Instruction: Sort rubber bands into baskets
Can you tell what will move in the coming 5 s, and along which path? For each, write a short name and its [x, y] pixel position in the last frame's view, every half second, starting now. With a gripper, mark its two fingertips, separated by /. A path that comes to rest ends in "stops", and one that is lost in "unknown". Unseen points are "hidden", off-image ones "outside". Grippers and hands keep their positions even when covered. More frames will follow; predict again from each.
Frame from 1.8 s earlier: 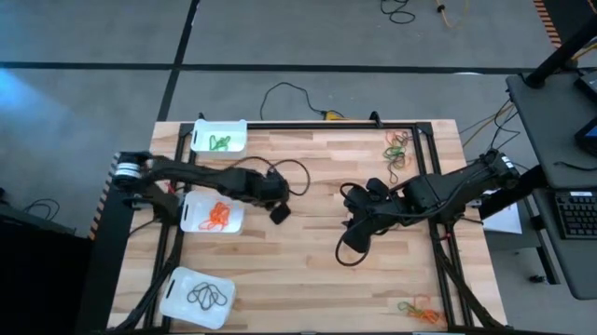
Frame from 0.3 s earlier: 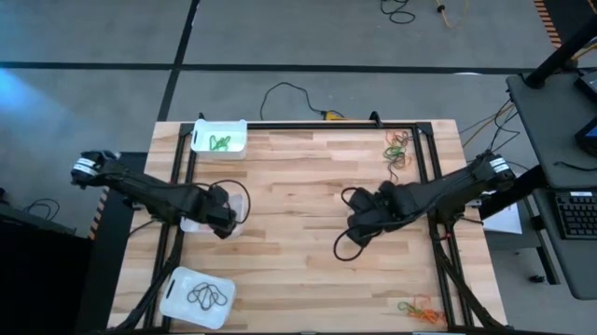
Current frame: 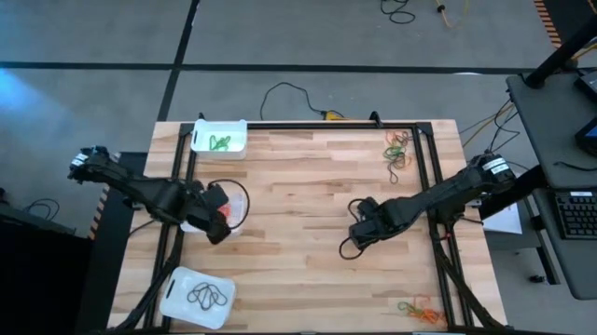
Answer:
robot's left gripper: [217, 207]/[225, 218] [224, 195]/[231, 207] [223, 196]/[230, 207] [226, 188]/[234, 199] [226, 195]/[234, 207] [226, 197]/[234, 208] [240, 192]/[248, 203] [247, 186]/[256, 197] [256, 194]/[263, 204] [278, 187]/[285, 195] [302, 191]/[309, 200]
robot's right gripper: [367, 230]/[376, 224] [383, 226]/[392, 223] [385, 221]/[388, 220] [358, 214]/[358, 214] [306, 215]/[306, 215] [296, 229]/[296, 229] [302, 204]/[302, 204] [305, 187]/[306, 186] [311, 180]/[317, 171] [327, 155]/[335, 145] [340, 148]/[347, 136]

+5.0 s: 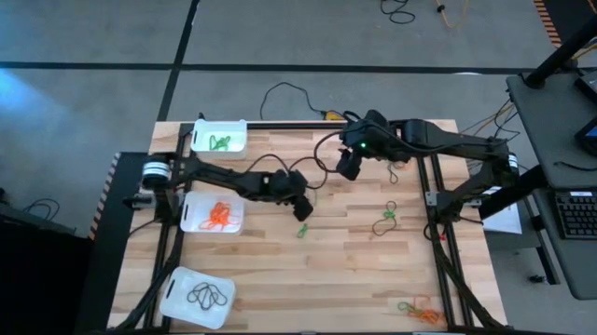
thin green rubber band: [312, 195] hidden hidden hidden hidden hidden hidden hidden [227, 140] stops
robot's left gripper: [302, 191]/[309, 200] [314, 200]/[320, 209] [305, 201]/[305, 202] [297, 157]/[297, 157] [245, 120]/[245, 120] [228, 134]/[228, 134] [222, 138]/[228, 141] [249, 147]/[256, 153] [285, 194]/[291, 207] [299, 214]/[304, 228] [306, 221]/[309, 232]
robot's right gripper: [340, 148]/[347, 136] [349, 143]/[355, 130] [356, 148]/[362, 136] [357, 150]/[365, 139] [355, 147]/[364, 138] [349, 142]/[358, 134] [338, 130]/[347, 122] [325, 116]/[334, 107] [328, 114]/[337, 103] [335, 121]/[343, 110] [355, 141]/[361, 130]

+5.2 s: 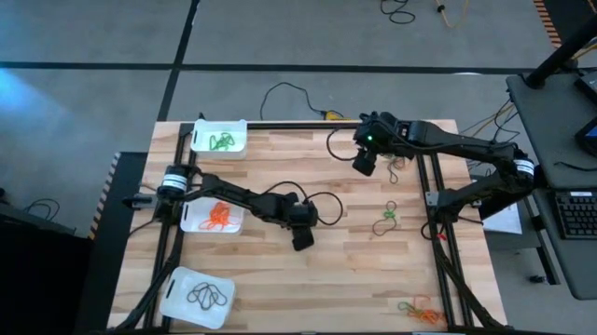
robot's left gripper: [303, 224]/[305, 230] [297, 228]/[298, 232] [297, 205]/[297, 206] [233, 134]/[233, 134] [216, 125]/[216, 125] [222, 132]/[225, 133] [216, 134]/[223, 137] [215, 136]/[223, 139] [219, 138]/[227, 141] [223, 138]/[231, 141] [227, 140]/[234, 143]
robot's right gripper: [358, 147]/[365, 136] [363, 156]/[369, 146] [372, 155]/[380, 145] [366, 158]/[373, 149] [354, 185]/[361, 178] [367, 197]/[375, 191] [368, 204]/[377, 198] [379, 214]/[389, 211] [377, 214]/[384, 212] [379, 218]/[381, 217] [355, 207]/[355, 207]

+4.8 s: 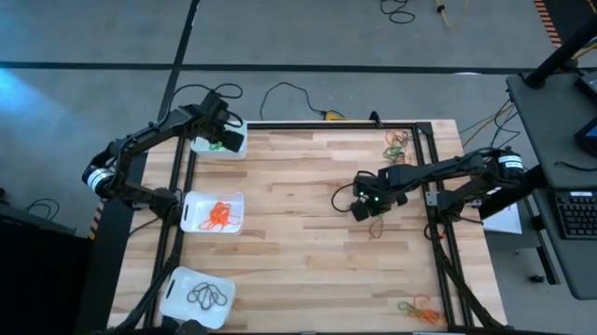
long black rubber band: [377, 222] hidden [331, 198] [316, 192] stops
robot's left gripper: [224, 138]/[231, 142] [231, 140]/[238, 144] [237, 143]/[244, 147] [244, 151]/[250, 156] [247, 155]/[253, 160] [246, 155]/[253, 160] [245, 155]/[252, 161] [245, 155]/[252, 161] [245, 154]/[252, 159] [245, 154]/[252, 159] [245, 148]/[251, 153]
robot's right gripper: [369, 213]/[369, 213] [332, 186]/[332, 186] [325, 179]/[325, 179] [306, 172]/[309, 169] [306, 188]/[311, 180] [307, 185]/[308, 180] [305, 186]/[306, 183] [305, 185]/[306, 184] [306, 185]/[307, 184] [307, 182]/[307, 182] [295, 166]/[295, 166]

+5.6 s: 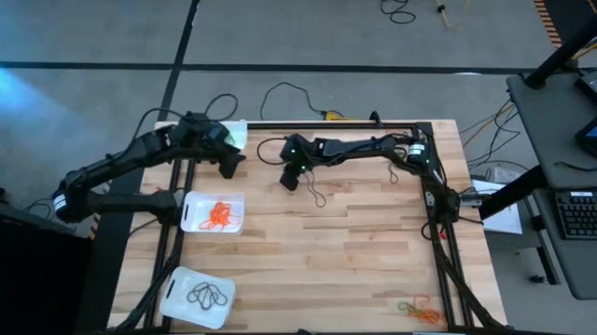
coiled green rubber band: hidden [284, 173] [284, 173] hidden hidden hidden hidden hidden hidden [225, 141] [225, 141]
robot's left gripper: [241, 153]/[245, 158] [260, 164]/[264, 171] [281, 172]/[282, 180] [284, 171]/[287, 178] [283, 172]/[283, 172] [256, 142]/[256, 142] [224, 140]/[224, 140] [223, 143]/[225, 144] [229, 132]/[239, 136] [270, 171]/[283, 176] [290, 180]/[305, 190]
robot's right gripper: [285, 169]/[285, 168] [303, 168]/[307, 159] [315, 148]/[322, 138] [321, 161]/[328, 151] [346, 161]/[354, 151] [342, 179]/[348, 171] [337, 178]/[343, 170] [336, 181]/[342, 172] [340, 178]/[343, 167] [344, 174]/[346, 162] [358, 184]/[361, 173]

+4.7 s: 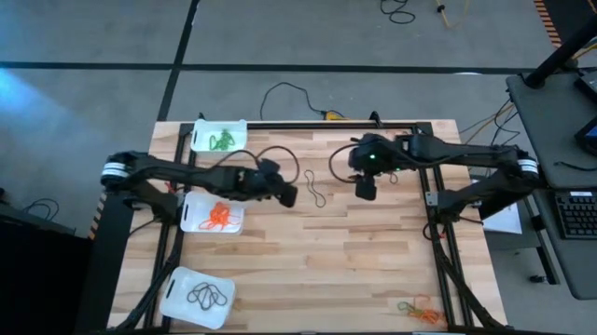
long black rubber band: [315, 189] hidden [315, 189] hidden hidden hidden hidden hidden hidden hidden [196, 292]
robot's left gripper: [278, 182]/[293, 188] [299, 182]/[314, 193] [310, 183]/[323, 190] [312, 193]/[314, 195] [298, 189]/[298, 189] [279, 223]/[279, 223] [226, 279]/[226, 279] [184, 302]/[184, 302] [190, 298]/[190, 298] [180, 289]/[181, 291] [212, 258]/[214, 268]
robot's right gripper: [348, 176]/[350, 164] [362, 191]/[366, 181] [358, 195]/[363, 186] [350, 192]/[355, 183] [351, 193]/[355, 183] [350, 188]/[355, 178] [350, 188]/[356, 179] [350, 186]/[355, 177] [350, 188]/[355, 179] [362, 196]/[367, 187] [387, 168]/[397, 162]

